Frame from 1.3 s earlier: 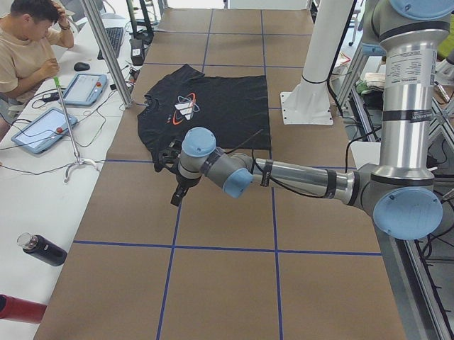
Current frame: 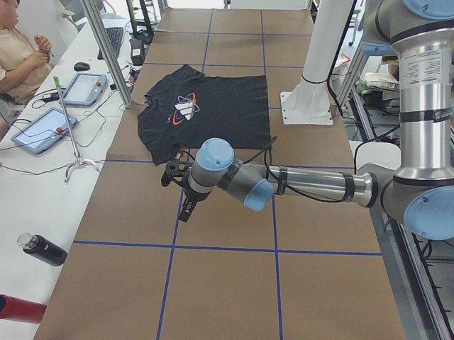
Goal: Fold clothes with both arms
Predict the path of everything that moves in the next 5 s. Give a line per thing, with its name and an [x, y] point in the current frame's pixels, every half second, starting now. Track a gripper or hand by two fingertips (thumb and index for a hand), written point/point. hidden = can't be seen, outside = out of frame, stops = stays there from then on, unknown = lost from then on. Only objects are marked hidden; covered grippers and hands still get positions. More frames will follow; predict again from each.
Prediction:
human hand on the left: [45, 53]/[48, 57] [41, 55]/[45, 59] [38, 56]/[42, 61] [35, 58]/[38, 62] [37, 60]/[41, 64] [40, 63]/[44, 67] stops
human hand on the right: [40, 40]/[35, 38] [40, 45]/[37, 45] [40, 51]/[38, 53] [40, 56]/[39, 61] stops
robot's right gripper: [229, 4]/outside [233, 8]/[229, 4] [223, 17]/[220, 14] [198, 40]/[198, 34] [189, 60]/[191, 54] [185, 65]/[187, 59] [185, 67]/[187, 61] [186, 67]/[187, 62] [186, 65]/[186, 65] [181, 68]/[181, 68] [177, 78]/[177, 78]

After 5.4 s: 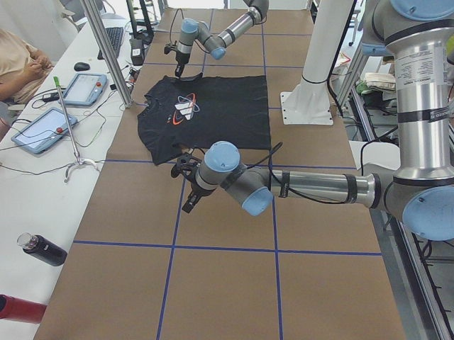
robot's left gripper: [186, 206]/[200, 186] [173, 185]/[187, 168] [165, 162]/[176, 145] [151, 158]/[161, 145] [149, 166]/[157, 157] [153, 168]/[158, 161] [152, 164]/[156, 158] [152, 164]/[156, 158] [153, 164]/[156, 160] [156, 160]/[156, 160] [157, 138]/[157, 138]
robot's right gripper: [178, 82]/[178, 82] [179, 86]/[180, 85] [181, 82]/[185, 78] [194, 71]/[198, 68] [199, 68]/[203, 65] stops

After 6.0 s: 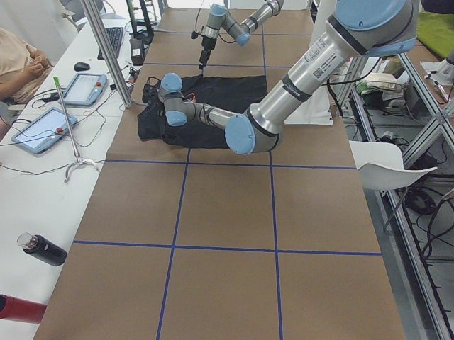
robot's left gripper: [159, 111]/[159, 111] [163, 107]/[163, 107] [159, 108]/[159, 108] [143, 125]/[143, 125] [132, 140]/[133, 140] [131, 137]/[131, 137] [152, 118]/[152, 118] [166, 111]/[166, 111] [163, 109]/[163, 108] [162, 110]/[164, 101] [178, 108]/[180, 97]
robot's right gripper: [201, 69]/[204, 66] [201, 69]/[204, 66] [201, 69]/[204, 66] [201, 69]/[204, 66] [201, 69]/[204, 66] [201, 70]/[204, 67] [201, 70]/[204, 67] [200, 71]/[204, 67] [200, 71]/[204, 68] [200, 71]/[204, 68] [212, 69]/[220, 65]

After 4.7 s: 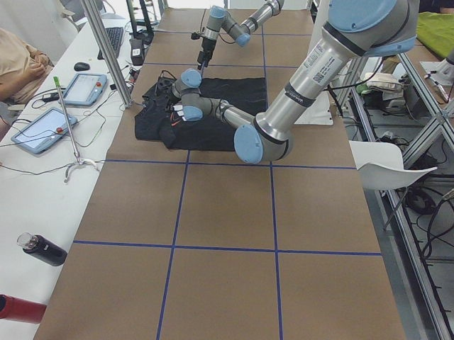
human hand on the left: [41, 64]/[45, 68] [41, 64]/[45, 68] [42, 64]/[46, 68] [42, 64]/[46, 68] [42, 63]/[45, 68] [41, 63]/[45, 67] [42, 64]/[46, 68] [42, 64]/[46, 68] [42, 64]/[46, 68] [41, 63]/[46, 67] [33, 53]/[34, 55]
robot's left gripper: [168, 109]/[170, 98] [184, 108]/[187, 95] [189, 107]/[191, 95] [189, 108]/[191, 96] [191, 105]/[193, 93] [191, 105]/[194, 93] [191, 107]/[194, 94] [190, 108]/[193, 96] [190, 110]/[193, 97] [202, 119]/[203, 106] [231, 137]/[229, 124]
robot's right gripper: [201, 69]/[207, 67] [225, 73]/[234, 68] [248, 78]/[257, 74] [257, 79]/[266, 75] [259, 76]/[268, 73] [259, 76]/[267, 73] [261, 79]/[268, 75] [262, 80]/[268, 77] [265, 79]/[265, 79] [265, 76]/[265, 76] [268, 73]/[268, 72]

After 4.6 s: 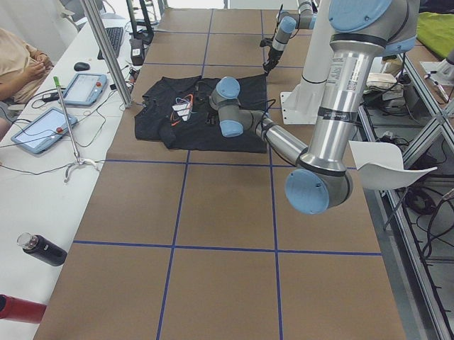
black printed t-shirt: [204, 114] [205, 113] [206, 112] [206, 112] [206, 112] [206, 112] [206, 112] [206, 111] [206, 111] [209, 110] [215, 108]
human hand on the left: [41, 63]/[45, 67] [31, 51]/[32, 52] [22, 40]/[19, 37] [20, 38]/[17, 34] [27, 46]/[28, 45] [33, 55]/[38, 56] outside outside outside outside outside
robot's left gripper: [207, 123]/[208, 109] [235, 139]/[233, 126] [254, 147]/[249, 135] [264, 150]/[259, 140] [269, 151]/[264, 142] [270, 151]/[265, 143] [270, 151]/[266, 144] [269, 149]/[267, 146] [267, 144]/[267, 144] [273, 133]/[273, 133] [282, 123]/[282, 123]
robot's right gripper: [266, 76]/[266, 76] [268, 72]/[268, 72] [268, 72]/[268, 72] [268, 72]/[268, 72] [268, 72]/[268, 72] [268, 72]/[268, 72] [268, 72]/[268, 72] [268, 72]/[268, 72] [268, 72]/[268, 72] [271, 70]/[271, 70] [278, 65]/[278, 65]

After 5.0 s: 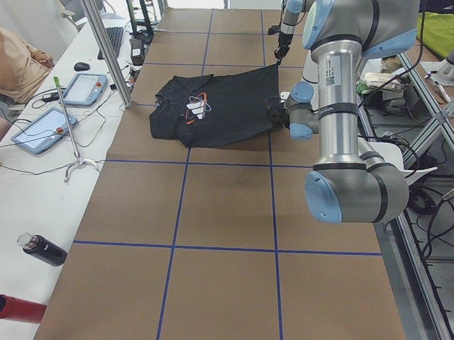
black printed t-shirt: [215, 108] [212, 107] [208, 107] [202, 108] [195, 108] [192, 108] stops
robot's left gripper: [282, 123]/[282, 123] [279, 112]/[279, 111] [258, 112]/[258, 112] [223, 115]/[223, 115] [198, 116]/[198, 116] [180, 120]/[180, 120] [166, 124]/[166, 123] [159, 129]/[159, 129] [157, 132]/[157, 132] [155, 135]/[155, 134] [155, 131]/[154, 126]
robot's right gripper: [278, 65]/[278, 65] [274, 56]/[274, 56] [256, 51]/[256, 51] [237, 46]/[237, 46] [221, 45]/[221, 45] [207, 48]/[207, 48] [198, 55]/[198, 55] [193, 61]/[193, 61] [187, 64]/[187, 64] [182, 67]/[184, 66] [185, 66]/[194, 63]

